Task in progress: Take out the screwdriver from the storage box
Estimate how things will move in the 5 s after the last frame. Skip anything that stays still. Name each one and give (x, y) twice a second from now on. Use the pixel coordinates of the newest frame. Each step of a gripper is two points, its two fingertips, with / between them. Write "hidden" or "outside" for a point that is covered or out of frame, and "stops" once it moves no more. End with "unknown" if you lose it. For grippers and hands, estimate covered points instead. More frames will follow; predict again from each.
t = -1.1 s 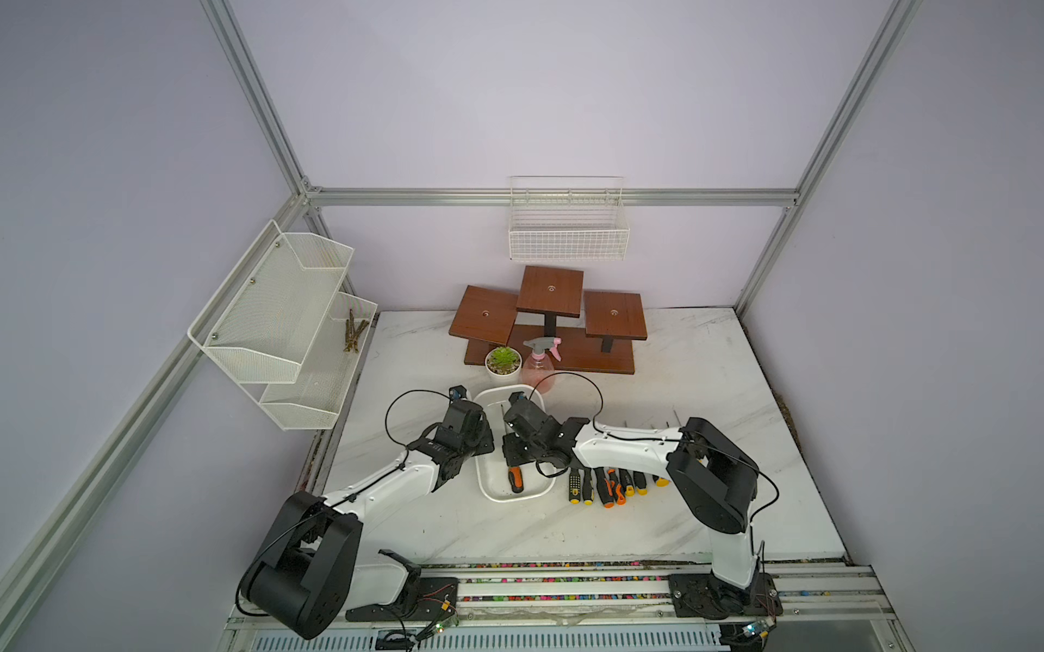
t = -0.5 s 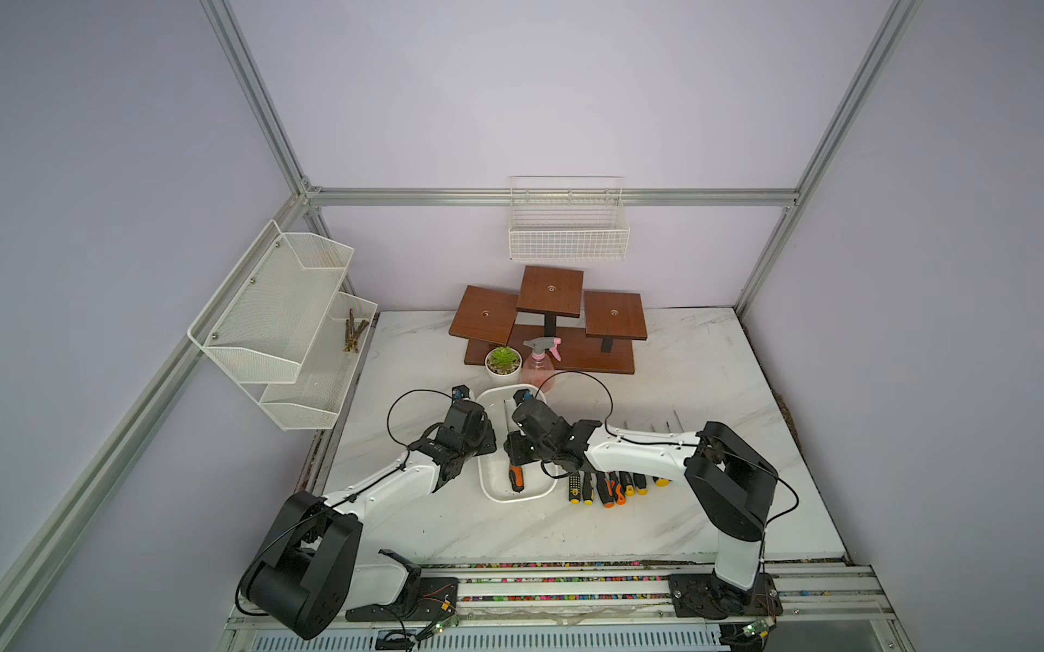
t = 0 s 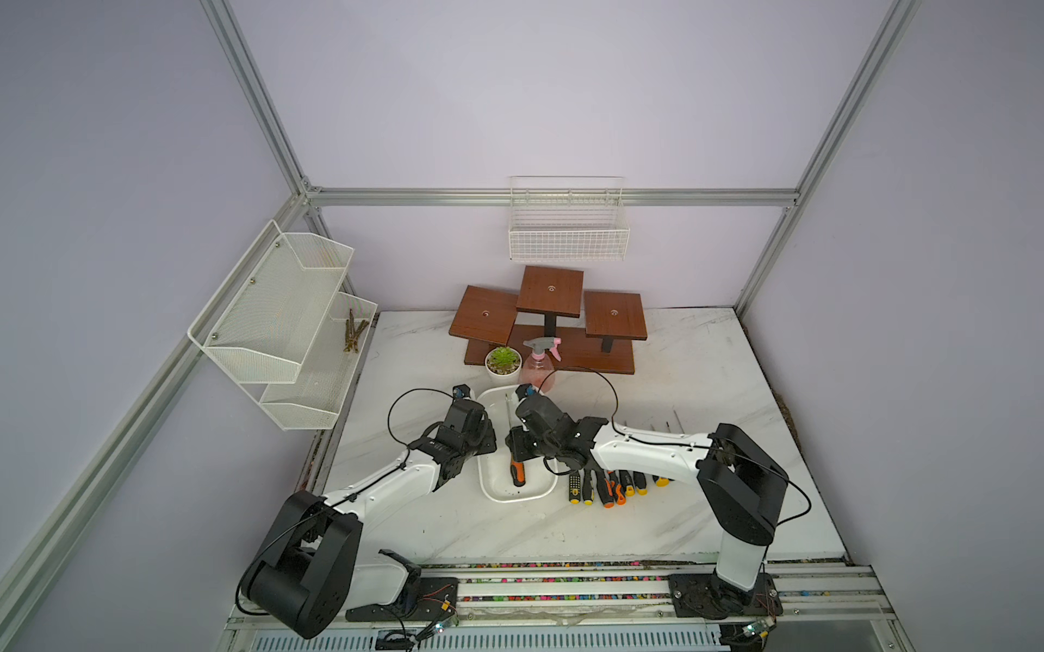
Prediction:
orange and black screwdriver: (514, 447) (525, 431) (582, 411) (646, 403) (681, 414) (702, 429) (705, 437) stops
robot's right gripper: (507, 441)/(514, 439) (513, 426)/(521, 425) (575, 403)/(583, 402) (641, 391)/(650, 391) (683, 408)/(691, 408) (697, 420)/(706, 420) (700, 426)/(709, 425) (696, 432)/(705, 431) (696, 434)/(704, 433) (689, 427)/(703, 426) (679, 394)/(698, 395)

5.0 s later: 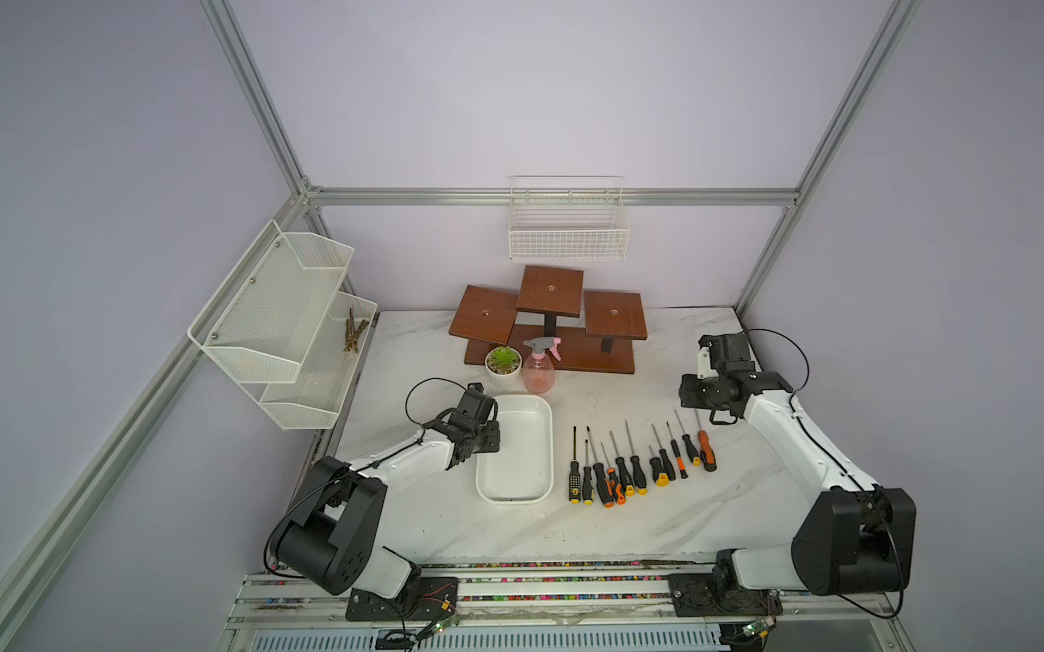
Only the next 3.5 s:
robot's left gripper: (485, 435)/(487, 435) (482, 437)/(484, 437) (478, 439)/(489, 439) (433, 415)/(477, 411) (392, 430)/(437, 424) (392, 415)/(433, 410) (395, 401)/(436, 397) (397, 402)/(437, 399)
robot's right gripper: (678, 393)/(696, 394) (642, 393)/(660, 393) (632, 407)/(660, 405) (641, 405)/(681, 405) (648, 422)/(688, 416) (658, 413)/(697, 408) (657, 399)/(695, 395) (660, 387)/(698, 386)

